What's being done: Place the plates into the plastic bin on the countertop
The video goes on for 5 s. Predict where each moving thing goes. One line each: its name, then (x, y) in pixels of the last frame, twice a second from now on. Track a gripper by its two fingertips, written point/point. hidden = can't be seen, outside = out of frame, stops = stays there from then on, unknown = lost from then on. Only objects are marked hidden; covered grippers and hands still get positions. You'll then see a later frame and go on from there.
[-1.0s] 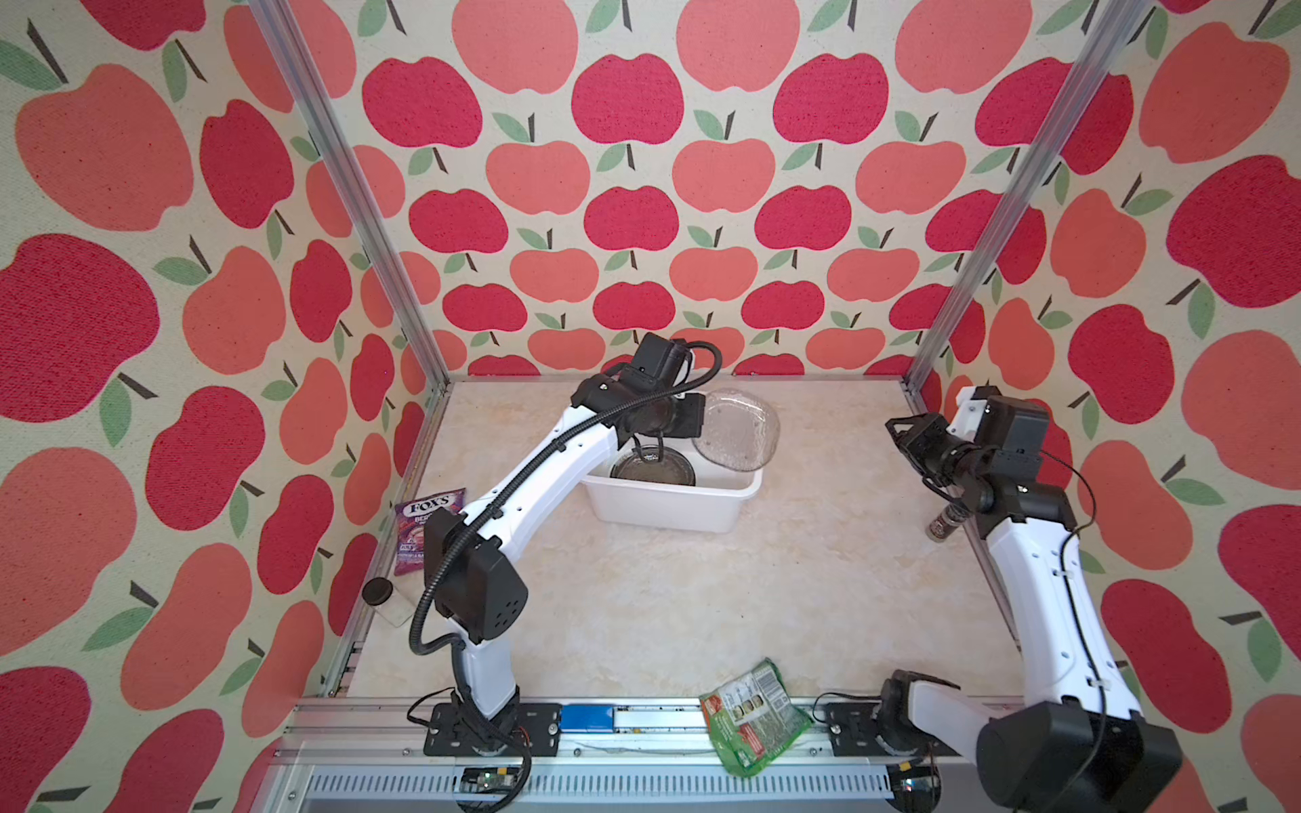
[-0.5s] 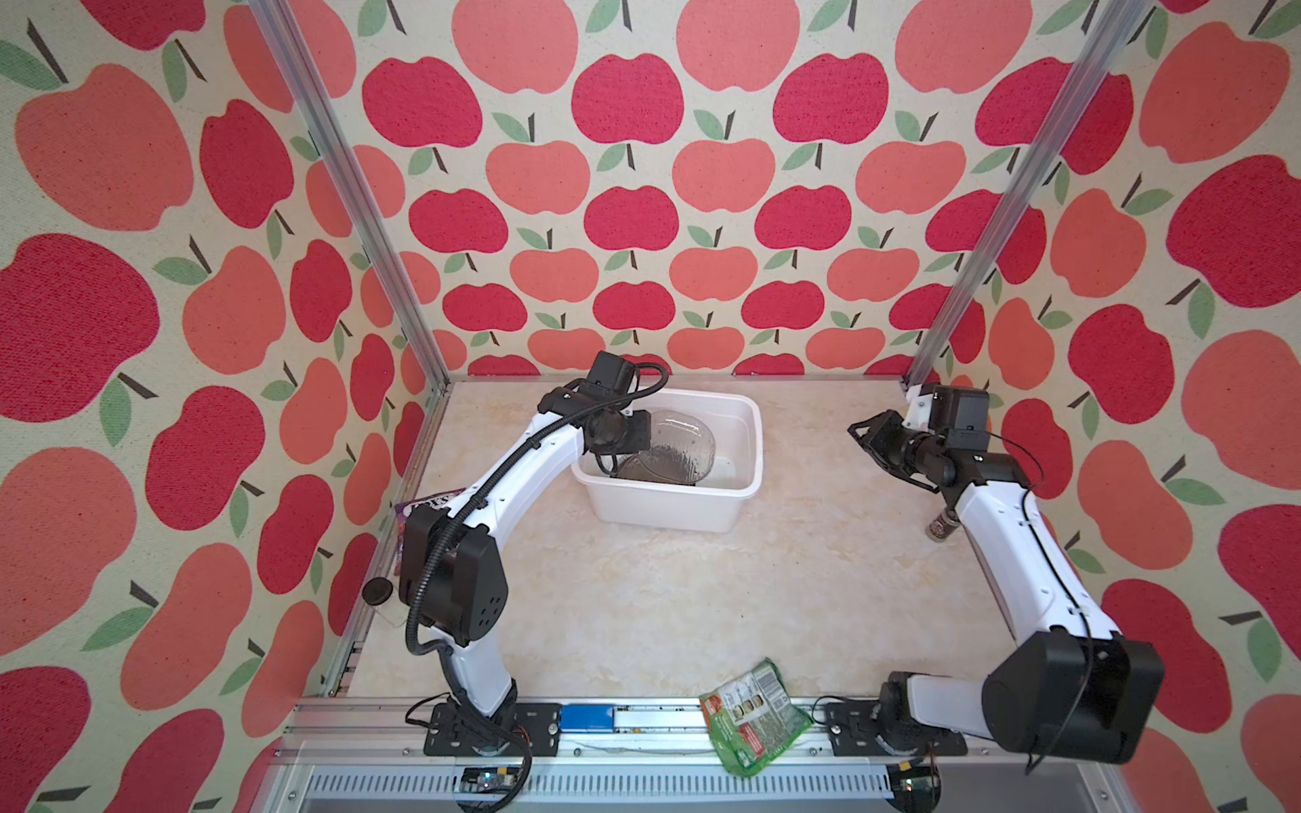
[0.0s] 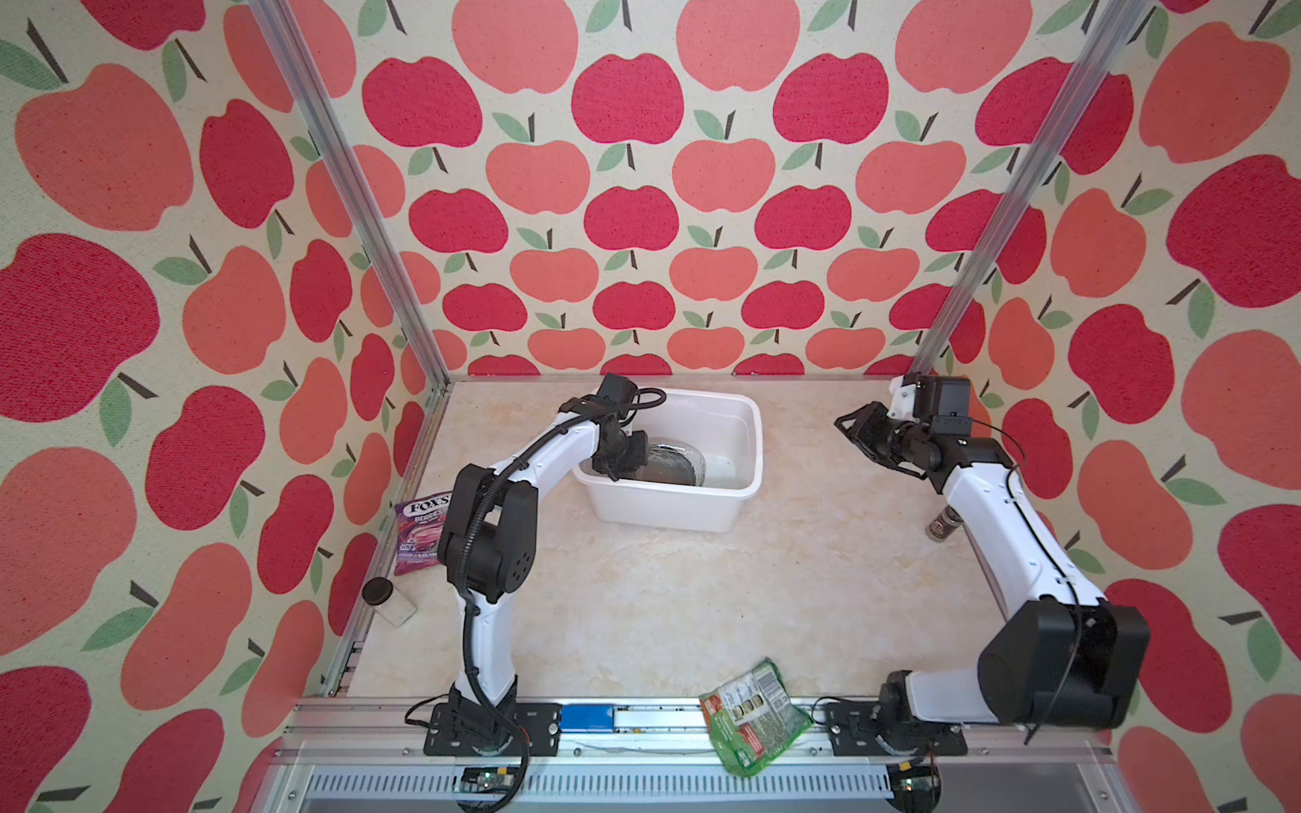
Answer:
left gripper: (646, 443)/(644, 465) (651, 421)/(650, 449) (633, 393)/(634, 426) (609, 400)/(612, 429) (601, 422)/(604, 448) (599, 439)/(601, 462) (601, 436)/(603, 459) (605, 441)/(607, 463) (606, 451)/(608, 474) (611, 450)/(613, 472) (617, 451)/(619, 473)
right gripper: (836, 421)/(848, 437) (792, 416)/(804, 430) (760, 421)/(772, 433) (748, 435)/(760, 446) (748, 442)/(757, 455) (751, 443)/(754, 462) (752, 433)/(752, 457) (756, 438)/(756, 462) (759, 450)/(760, 475) (766, 457)/(767, 484) (772, 469)/(769, 498)

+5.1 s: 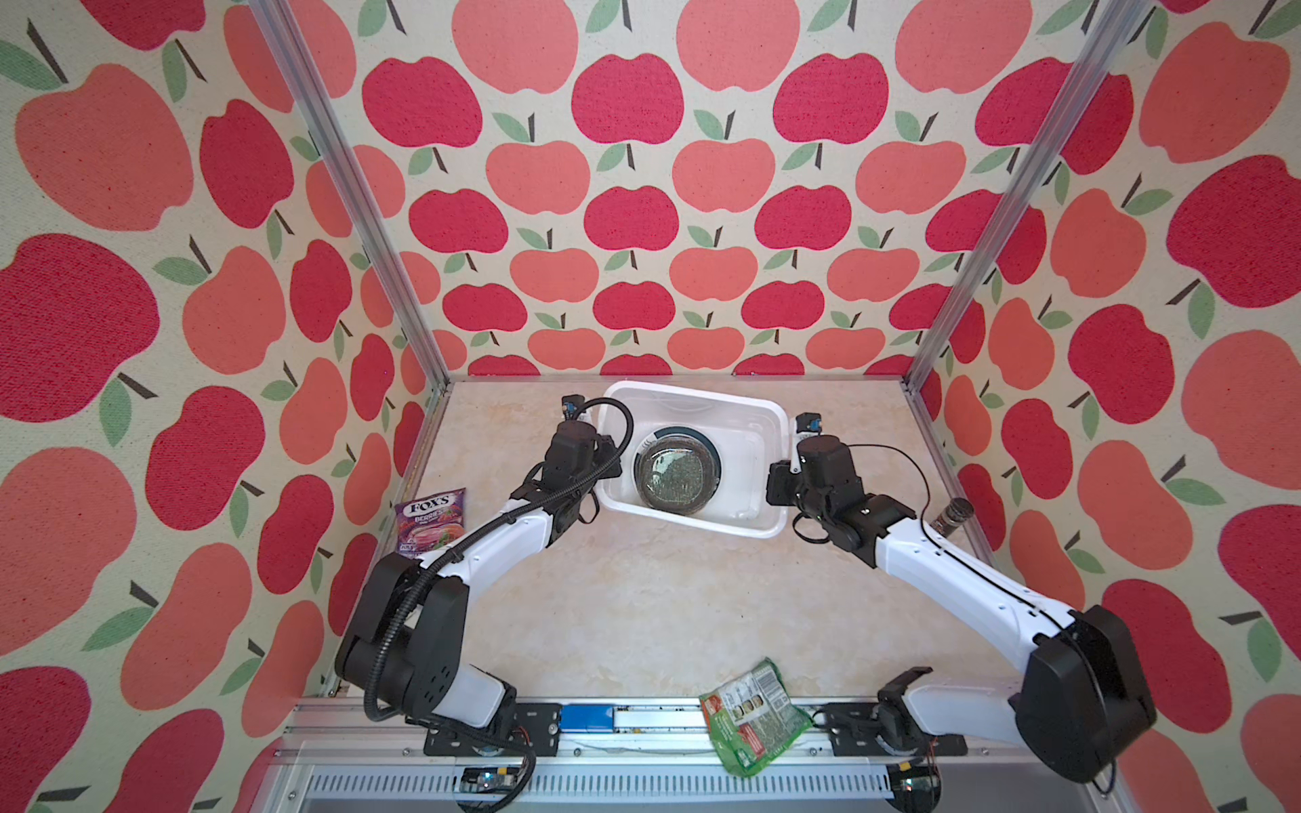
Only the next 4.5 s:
clear glass plate: (677, 470) (661, 476) (653, 484) (648, 462) stops
white plastic bin: (693, 459) (681, 459) (673, 476) (667, 455) (664, 446) stops
dark round plate: (677, 474) (661, 484) (653, 492) (648, 470) (645, 460) stops
left gripper: (618, 451)/(620, 474) (608, 441)/(610, 463) (596, 449)/(600, 478) (591, 422)/(595, 450) (604, 398)/(609, 429) (605, 370)/(612, 402) (568, 376)/(576, 409) (519, 465)/(531, 501) (524, 510)/(538, 543) (518, 482)/(531, 512)
right gripper: (773, 472)/(768, 500) (756, 433)/(756, 457) (750, 445)/(748, 465) (743, 422)/(739, 444) (730, 406)/(729, 424) (739, 394)/(735, 412) (781, 390)/(781, 416) (815, 452)/(813, 487) (820, 467)/(818, 499) (838, 492)/(833, 522)

